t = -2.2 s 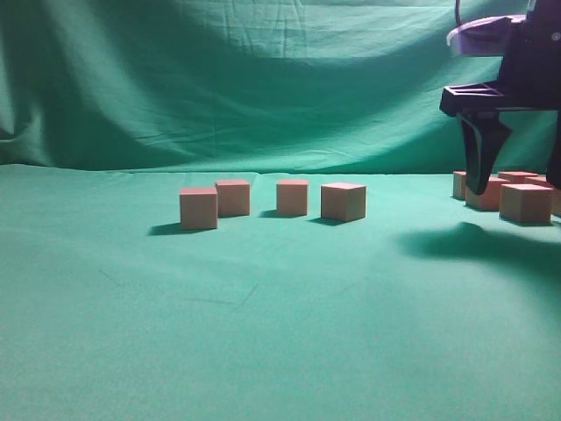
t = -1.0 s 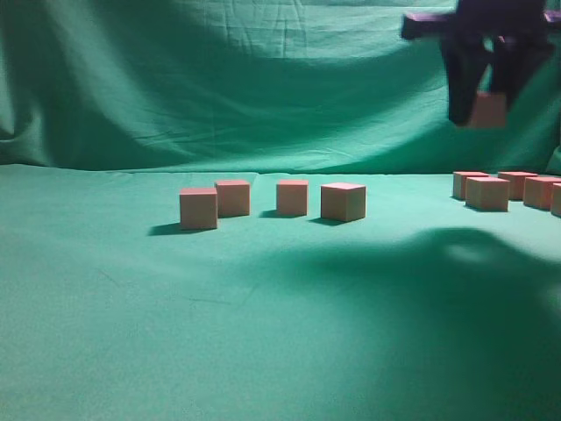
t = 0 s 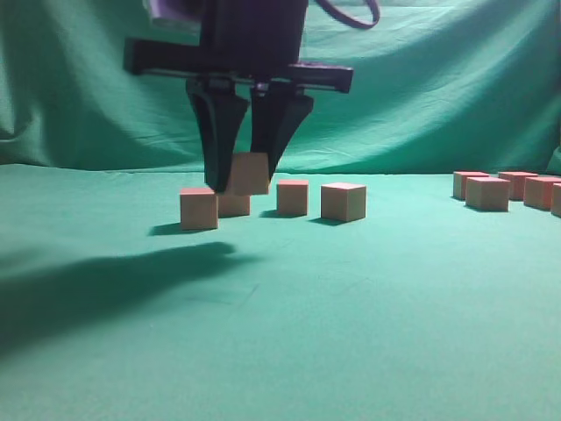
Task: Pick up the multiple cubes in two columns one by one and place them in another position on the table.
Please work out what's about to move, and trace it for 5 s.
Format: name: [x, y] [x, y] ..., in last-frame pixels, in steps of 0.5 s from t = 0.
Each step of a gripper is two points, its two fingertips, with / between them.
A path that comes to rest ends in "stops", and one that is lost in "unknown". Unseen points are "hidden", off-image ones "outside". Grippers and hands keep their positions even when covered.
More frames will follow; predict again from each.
pink cube: [245, 174] [237, 188] [229, 203] [220, 217] stops
pink cube: [559, 200] [559, 200] [559, 200] [559, 200] [559, 200] [559, 200] [559, 200] [559, 200] [559, 200] hidden [539, 58]
black robot gripper: [216, 192]/[266, 183] [197, 208]/[265, 198] [177, 223]/[264, 212] [157, 239]/[263, 227] [192, 113]/[288, 101] outside outside [559, 165]/[559, 160] [550, 188]/[559, 184] [555, 184]/[559, 180] [539, 102]/[559, 96]

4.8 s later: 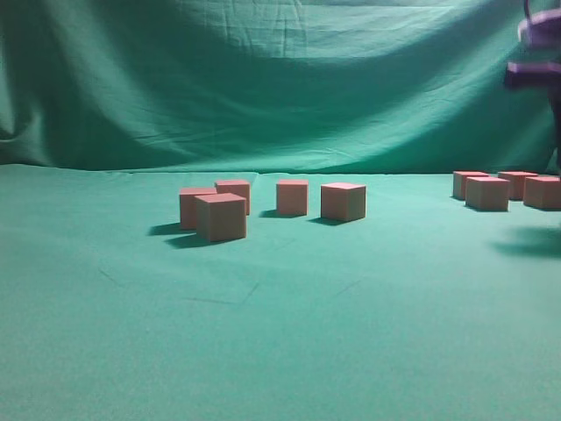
pink cube: hidden [505, 63] [353, 97] [301, 172] [278, 197] [271, 210] [270, 223] stops
black robot gripper: [559, 172]/[559, 167] [491, 61]/[528, 55] [338, 101]/[380, 95] [288, 181]/[322, 172] [264, 206]/[299, 196] [258, 219]/[292, 208] [257, 232]/[290, 219] [236, 228]/[304, 198] [244, 68]/[309, 54] [373, 103]/[443, 95] [468, 141]/[539, 135]

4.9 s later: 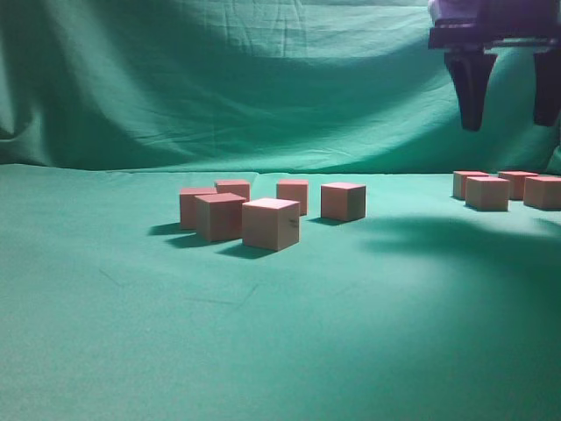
pink cube: [486, 194] [486, 194] [489, 193] [470, 134] [451, 68] [402, 89] [319, 169] [330, 219] [329, 232] stops
black robot gripper: [472, 131]/[545, 125] [455, 174]/[521, 166] [464, 200]/[506, 187] [446, 145]/[484, 132] [420, 85]/[469, 63] [364, 109]/[426, 84] [279, 183]/[340, 170] [293, 234]/[349, 216] [294, 249]/[347, 230] [301, 173]/[364, 155] [308, 90]/[383, 72]

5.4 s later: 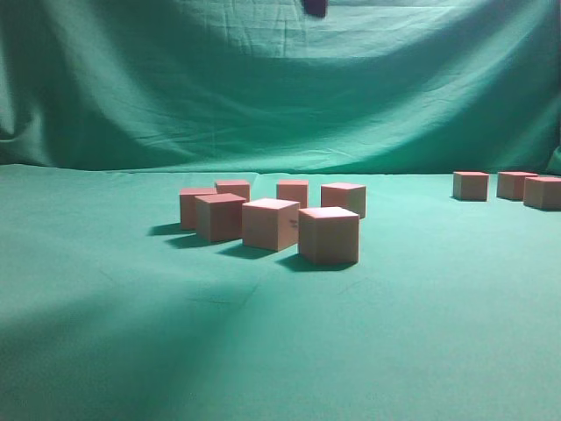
pink cube: [544, 193] [544, 193] [544, 193] [548, 167] [553, 123] [554, 80] [434, 62] [318, 48] [303, 160] [323, 227] [327, 240]
black robot gripper: [315, 17]/[399, 0] [481, 36]/[511, 26] [540, 110]/[559, 104] [534, 140]/[559, 134] [543, 112]/[559, 105] [545, 84]/[557, 77] [419, 66]/[453, 68] [297, 53]/[352, 63] [283, 173]/[340, 174] [306, 243]/[358, 232] [313, 258]/[363, 243]

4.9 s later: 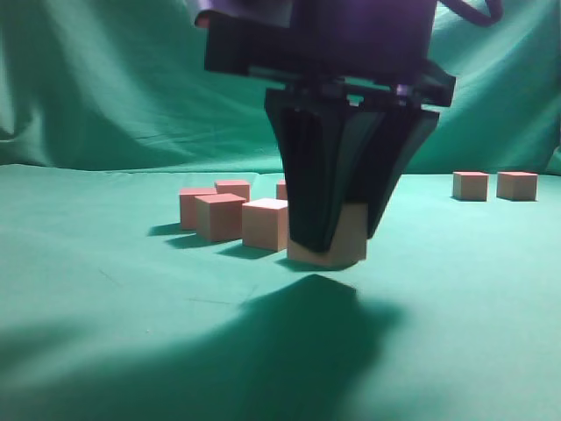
pink cube: [327, 234] [327, 259] [336, 262] stops
black robot gripper: [312, 252]/[363, 238] [314, 277]/[365, 260] [314, 276]/[385, 251] [341, 177]/[418, 155] [368, 77]/[451, 59] [415, 76]/[493, 66] [457, 133]/[522, 131] [442, 168]/[500, 165] [440, 185]/[484, 180] outside outside

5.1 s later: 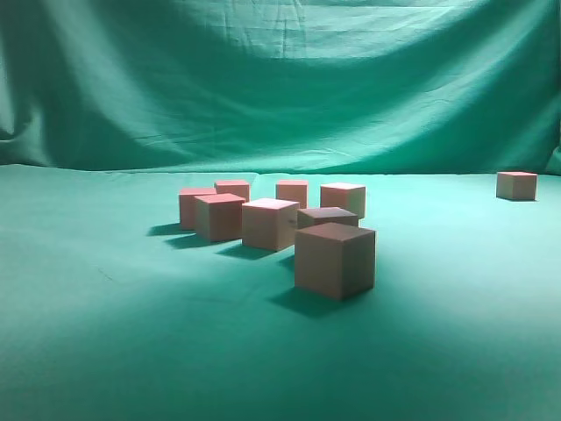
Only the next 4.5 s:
pink cube: hidden hidden [268, 49] [194, 179] [187, 201] [205, 236] [216, 243] [232, 246] [230, 259] [227, 259]
black robot gripper: outside outside [198, 77]/[276, 46] [136, 191]/[203, 159] [133, 214]/[195, 183] [154, 251]/[211, 216] [167, 261]/[221, 223] [184, 264]/[232, 228] [181, 277]/[230, 241] [178, 277]/[227, 241]

